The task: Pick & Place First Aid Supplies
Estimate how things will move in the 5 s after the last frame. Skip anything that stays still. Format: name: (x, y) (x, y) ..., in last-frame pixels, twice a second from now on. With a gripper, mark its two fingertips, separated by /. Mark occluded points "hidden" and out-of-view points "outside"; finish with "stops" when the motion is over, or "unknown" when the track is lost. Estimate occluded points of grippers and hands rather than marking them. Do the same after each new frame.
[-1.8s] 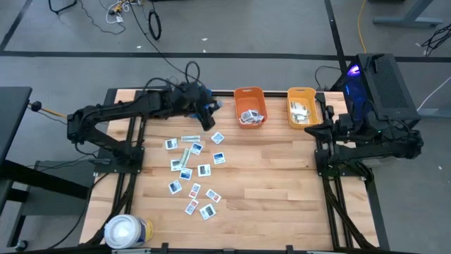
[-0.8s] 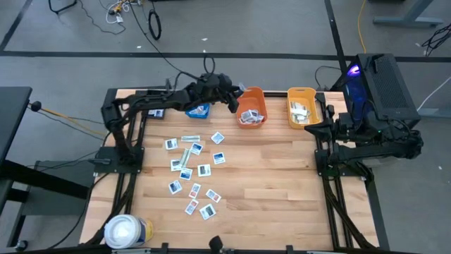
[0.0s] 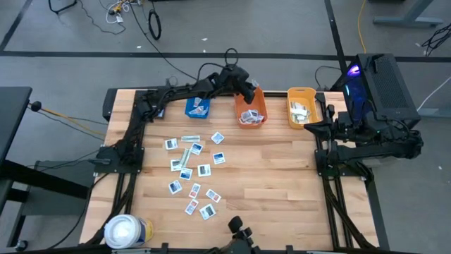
small white sachet: (254, 83) (252, 90) (252, 103) stops
robot's left gripper: (253, 85)/(256, 89) (249, 91)/(253, 95) (248, 99)/(254, 107) (236, 103)/(241, 115) (223, 130)/(223, 144) (206, 138)/(209, 152) (190, 140)/(193, 155) (191, 142)/(193, 157) (188, 144)/(190, 160) (199, 155)/(199, 169) (197, 159)/(196, 173)
robot's right gripper: (303, 127)/(303, 127) (303, 127)/(303, 127) (303, 125)/(303, 125) (299, 125)/(299, 125) (292, 128)/(292, 128) (291, 130)/(291, 129) (290, 130)/(290, 130) (286, 132)/(286, 131) (286, 132)/(286, 132) (285, 133)/(285, 133) (281, 135)/(281, 135)

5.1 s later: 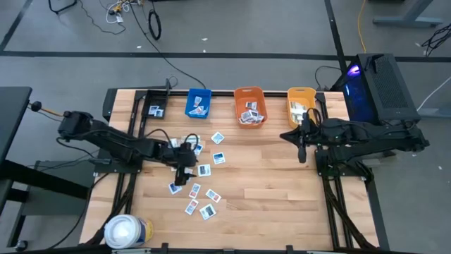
white packet with dark label: (204, 170) (204, 170) (204, 170) (204, 170) (205, 169) (206, 168) (207, 167) (216, 154) (225, 142) (232, 119) (237, 99)
robot's left gripper: (199, 162)/(197, 176) (205, 164)/(204, 178) (208, 163)/(208, 179) (204, 162)/(204, 178) (203, 163)/(203, 177) (203, 165)/(203, 175) (205, 163)/(205, 171) (209, 159)/(209, 168) (221, 143)/(221, 151) (230, 113)/(231, 123) (234, 93)/(236, 102)

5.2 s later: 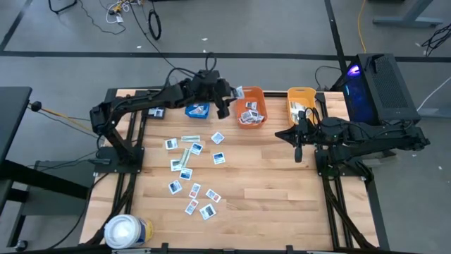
white packet with dark label: (238, 93) (242, 97) (246, 101) (249, 106) (249, 111) (246, 111) stops
robot's left gripper: (235, 90)/(237, 99) (244, 84)/(247, 93) (245, 95)/(248, 102) (245, 104)/(248, 110) (242, 102)/(250, 114) (239, 108)/(244, 119) (236, 113)/(237, 128) (217, 126)/(219, 136) (199, 136)/(201, 144) (193, 139)/(194, 145) (197, 139)/(197, 144)
robot's right gripper: (275, 134)/(275, 134) (275, 134)/(275, 134) (275, 134)/(275, 134) (275, 134)/(275, 134) (275, 134)/(275, 134) (273, 136)/(273, 135) (264, 140)/(264, 140) (252, 142)/(252, 142) (240, 144)/(240, 143) (235, 149)/(236, 144) (234, 150)/(236, 141)

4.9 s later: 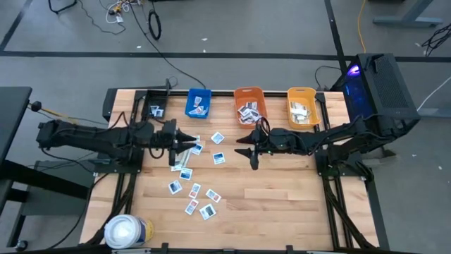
robot's left gripper: (197, 140)/(197, 145) (197, 135)/(197, 140) (196, 138)/(196, 143) (193, 141)/(193, 145) (193, 139)/(193, 144) (184, 139)/(184, 144) (173, 126)/(173, 131) (172, 123)/(172, 127) stops
robot's right gripper: (234, 150)/(236, 142) (234, 149)/(237, 139) (221, 152)/(223, 141) (222, 165)/(223, 154) (220, 168)/(220, 153) (219, 165)/(219, 151) (217, 161)/(218, 147) (219, 164)/(217, 150) (220, 166)/(218, 153) (221, 165)/(219, 156) (219, 163)/(218, 158)

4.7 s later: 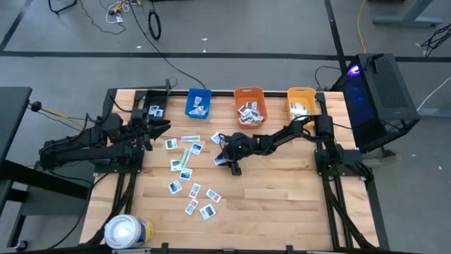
white packet with blue label: (220, 160) (219, 159) (218, 156) (217, 148) (215, 139) (215, 131) (215, 124) stops
robot's left gripper: (171, 122)/(172, 126) (171, 122)/(172, 126) (171, 122)/(172, 126) (171, 122)/(172, 126) (172, 118)/(172, 122) (185, 117)/(184, 123) (196, 117)/(195, 125) (208, 121)/(206, 129) (216, 118)/(216, 126) (216, 123)/(215, 126) (216, 125)/(216, 125)
robot's right gripper: (221, 164)/(219, 157) (219, 162)/(218, 158) (218, 160)/(217, 158) (215, 155)/(215, 155) (213, 143)/(213, 143) (215, 128)/(215, 127) (217, 118)/(217, 118) stops

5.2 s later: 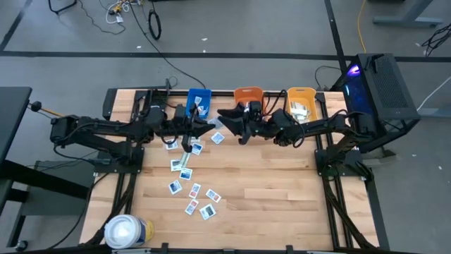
white packet with blue label: (216, 123) (205, 116) (194, 110) (183, 104) (170, 103) (161, 104) (158, 110) stops
robot's left gripper: (216, 125)/(216, 125) (205, 117)/(205, 117) (192, 107)/(192, 107) (183, 106)/(183, 106) (169, 98)/(169, 98) (162, 102)/(162, 102) (156, 101)/(156, 101) (156, 101)/(156, 101) (155, 102)/(155, 102) (154, 102)/(156, 103) (156, 103)/(163, 105)
robot's right gripper: (219, 117)/(218, 111) (221, 117)/(220, 108) (224, 131)/(222, 123) (244, 123)/(244, 122) (249, 124)/(249, 124) stops

